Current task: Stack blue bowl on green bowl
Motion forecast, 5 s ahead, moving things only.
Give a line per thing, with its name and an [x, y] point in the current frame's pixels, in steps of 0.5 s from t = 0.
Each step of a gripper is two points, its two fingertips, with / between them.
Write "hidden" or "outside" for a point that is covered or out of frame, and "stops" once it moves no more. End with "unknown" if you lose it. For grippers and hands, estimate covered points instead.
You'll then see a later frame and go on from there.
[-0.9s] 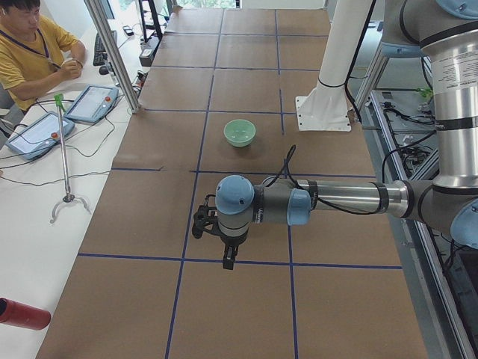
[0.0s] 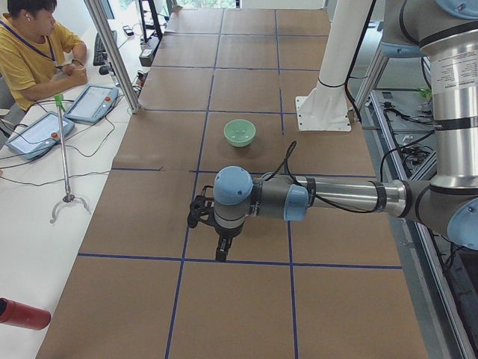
blue bowl: hidden [238, 206] [238, 206] [238, 206] [236, 204] [233, 195] [232, 151] [233, 126] [236, 128] [238, 129] [239, 130]
robot gripper: [220, 262]/[222, 257] [219, 241]/[221, 235] [221, 232]/[223, 223] [226, 230]/[227, 220] [229, 225]/[230, 217] [231, 211]/[232, 207] [233, 164]/[234, 161] [236, 138]/[236, 134] [240, 138]/[240, 134] stops

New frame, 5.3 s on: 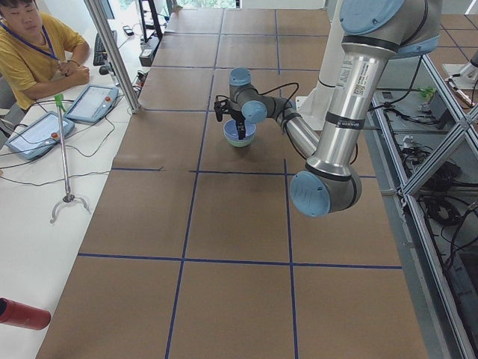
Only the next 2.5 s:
robot gripper: [242, 139]/[241, 133] [230, 179]/[230, 173] [217, 218]/[218, 213] [214, 240]/[216, 235] [215, 256]/[216, 250] [215, 271]/[217, 266]

